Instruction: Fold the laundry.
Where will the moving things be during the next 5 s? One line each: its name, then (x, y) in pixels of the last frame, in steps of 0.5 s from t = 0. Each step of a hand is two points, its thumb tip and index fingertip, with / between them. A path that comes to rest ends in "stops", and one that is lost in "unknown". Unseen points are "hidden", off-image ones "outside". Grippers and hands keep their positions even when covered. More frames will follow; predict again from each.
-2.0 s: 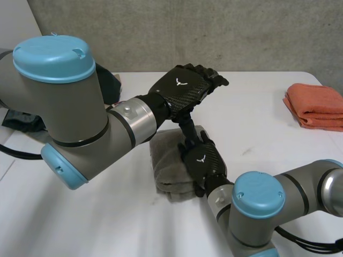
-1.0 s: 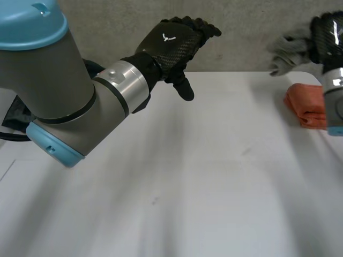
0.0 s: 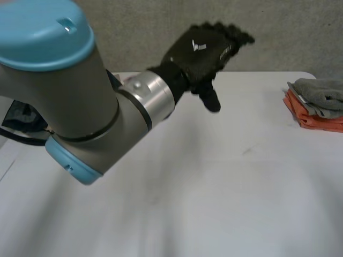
dark navy shorts: (64, 97) (108, 111) (152, 125) (196, 138) (193, 151) (190, 159) (182, 101) (224, 170) (224, 170) (213, 170) (209, 123)
left robot hand: (215, 110)/(253, 41) (207, 107)/(233, 57) (198, 104)/(213, 72) (189, 102)/(193, 88) (180, 137)/(185, 121) (160, 133)/(164, 117) (217, 51)/(223, 29) (215, 95)/(237, 35) (107, 117)/(112, 77) (136, 124)/(145, 84) (145, 80)/(147, 65)
right robot hand: outside outside outside (274, 154)/(256, 102) (278, 162)/(257, 110) (282, 163)/(259, 112) (293, 150)/(275, 98) (305, 140)/(289, 88) (178, 167)/(156, 120) (169, 114)/(152, 86) (257, 60)/(245, 43)

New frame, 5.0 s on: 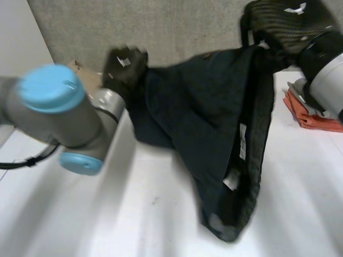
dark navy shorts: (209, 123) (188, 72) (210, 142) (215, 163) (215, 163) (209, 140) (194, 84) (186, 104) (189, 137) stops
left robot hand: (145, 80)/(147, 65) outside (129, 79)/(136, 49) (145, 120)/(154, 85) (153, 124)/(162, 110) (154, 121)/(161, 109) outside (111, 18)/(116, 4) (140, 90)/(146, 46) (154, 167)/(158, 140) (143, 171)/(148, 139)
right robot hand: (257, 60)/(245, 43) outside (280, 73)/(270, 45) (261, 111)/(253, 75) (246, 133)/(237, 116) (245, 137)/(237, 121) outside (280, 32)/(272, 11) (245, 95)/(241, 47) (247, 182)/(231, 139) (249, 180)/(234, 140)

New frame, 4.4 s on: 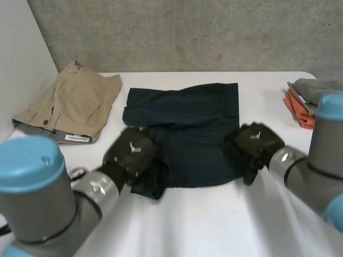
dark navy shorts: (189, 137) (187, 137) (186, 137) (185, 138) (185, 143) (184, 151) (182, 160) (190, 164) (197, 176) (203, 111) (197, 69)
left robot hand: (156, 166)/(160, 140) (145, 170)/(150, 139) (135, 174)/(140, 138) (126, 177)/(130, 140) (121, 176)/(125, 155) (120, 170)/(126, 153) (122, 160)/(131, 139) (120, 184)/(131, 162) (129, 188)/(137, 170) (133, 81)/(137, 67) (134, 47)/(137, 29)
right robot hand: (247, 182)/(230, 139) (249, 181)/(233, 140) (251, 179)/(236, 141) (253, 178)/(240, 143) (258, 175)/(246, 151) (255, 197)/(242, 168) (246, 235)/(231, 190) (260, 209)/(245, 174) (268, 183)/(254, 163) (284, 82)/(276, 67) (270, 49)/(263, 31)

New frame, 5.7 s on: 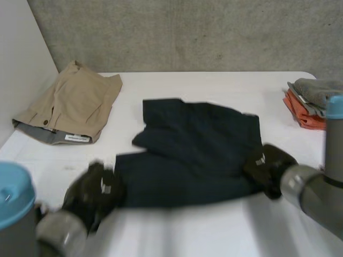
dark navy shorts: (193, 158) (204, 163) (205, 154) (208, 152) (214, 154) (195, 156) (196, 165) (194, 169) (190, 168) (186, 156) (229, 105)
left robot hand: (118, 199)/(122, 182) (161, 127)/(169, 110) (161, 95)/(168, 70) (153, 112)/(162, 77) (150, 114)/(159, 74) (142, 122)/(154, 69) (181, 150)/(197, 104) (169, 157)/(178, 136) (190, 136)/(220, 86) (194, 131)/(230, 74) (193, 108)/(233, 49)
right robot hand: (256, 185)/(244, 169) (262, 156)/(252, 139) (268, 129)/(256, 94) (282, 164)/(271, 139) (271, 157)/(260, 141) (175, 143)/(159, 144) (217, 155)/(205, 115) (223, 162)/(210, 133) (214, 201)/(194, 155) (203, 178)/(189, 145) (248, 107)/(241, 78)

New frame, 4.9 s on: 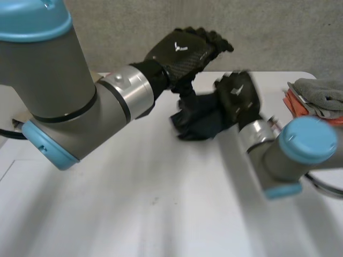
dark navy shorts: (206, 114) (317, 67) (316, 92) stops
khaki shorts: (72, 106) (72, 106) (72, 106) (72, 106) (72, 106) (82, 100) (106, 86) (173, 157) (173, 157) (180, 131) (201, 146)
left robot hand: (191, 109)/(232, 50) (202, 107)/(238, 44) (208, 116)/(245, 56) (123, 87)/(143, 32) (57, 105)/(72, 69) (88, 104)/(101, 75) (139, 69)/(147, 49) (170, 110)/(185, 57) (120, 149)/(140, 118) (139, 127)/(144, 101) (199, 183)/(201, 127)
right robot hand: (225, 115)/(217, 86) (342, 75)/(340, 48) outside outside (270, 146)/(247, 100) (272, 163)/(249, 116) (275, 164)/(254, 116) (279, 171)/(265, 119) (218, 200)/(206, 156) (233, 101)/(222, 75) (243, 99)/(227, 57)

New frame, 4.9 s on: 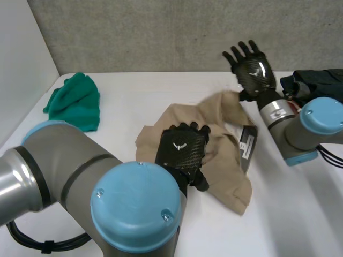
khaki shorts: (201, 147) (202, 140) (203, 133) (196, 107) (177, 52) (170, 72) (182, 130) (186, 136) (186, 136) (188, 143) (189, 152)
left robot hand: (204, 188)/(206, 129) (176, 161)/(179, 118) (148, 135)/(152, 106) (131, 119)/(136, 99) outside (111, 117)/(114, 99) (111, 163)/(120, 142) (123, 183)/(138, 147) (126, 171)/(137, 146) (131, 159)/(141, 140) (138, 150)/(147, 132)
right robot hand: (241, 97)/(225, 54) (249, 107)/(237, 70) (257, 116)/(249, 86) (262, 122)/(256, 96) outside (228, 104)/(218, 80) (241, 154)/(229, 136) (243, 157)/(233, 135) (244, 172)/(232, 132) (245, 171)/(233, 136) (246, 165)/(234, 140)

